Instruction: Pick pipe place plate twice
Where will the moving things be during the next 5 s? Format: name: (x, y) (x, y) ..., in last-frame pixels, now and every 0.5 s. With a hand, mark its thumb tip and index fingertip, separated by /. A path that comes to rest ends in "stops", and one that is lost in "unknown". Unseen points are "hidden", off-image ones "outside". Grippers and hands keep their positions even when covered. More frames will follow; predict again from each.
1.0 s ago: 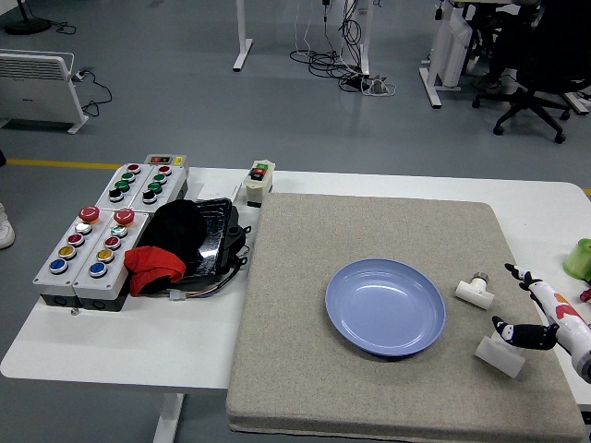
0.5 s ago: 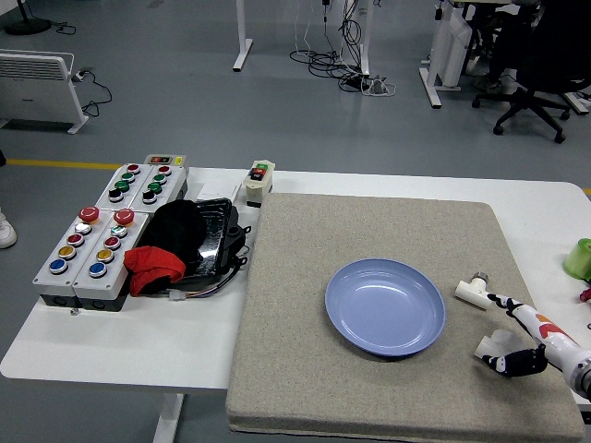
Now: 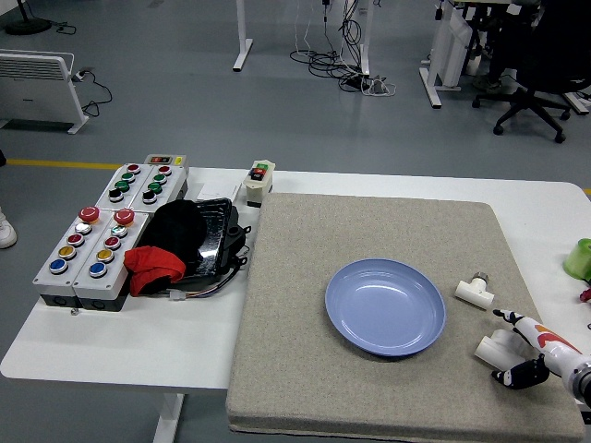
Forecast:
large white pipe tee: (501, 353) (501, 345) (484, 310) (411, 271) (361, 293) (357, 305) stops
white pipe tee with metal thread: (475, 292) (475, 292) (475, 292) (475, 292) (475, 292) (475, 292) (475, 292) (475, 292) (475, 292) (475, 290) (481, 275)
right robot hand: (493, 374)/(494, 312) (499, 365)/(492, 324) (479, 330)/(476, 289) (409, 291)/(401, 250) (361, 312)/(347, 268) (365, 324)/(360, 261) (449, 304)/(458, 249) (461, 303)/(470, 253) (459, 304)/(460, 261) (463, 302)/(457, 267) (470, 288)/(462, 260)

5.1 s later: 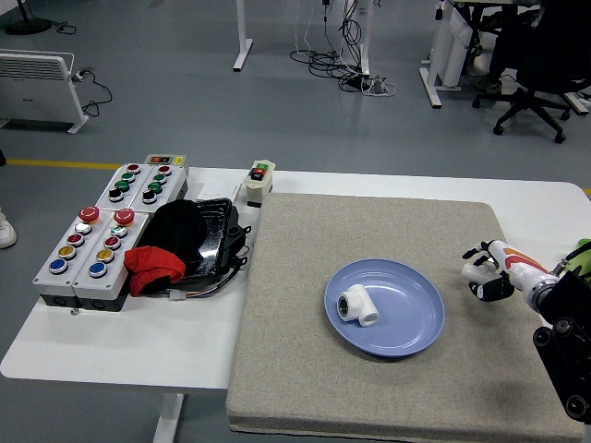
white pipe tee with metal thread: (482, 271) (437, 270) (412, 284) (403, 297) stops
right robot hand: (471, 284)/(464, 258) (429, 283)/(414, 256) (406, 297)/(385, 257) (406, 302)/(386, 245) (440, 249)/(442, 198) (475, 220)/(479, 188) (503, 217)/(507, 197) (515, 211)/(512, 198) (519, 213)/(511, 202) (527, 212)/(512, 203) (535, 209)/(516, 201)

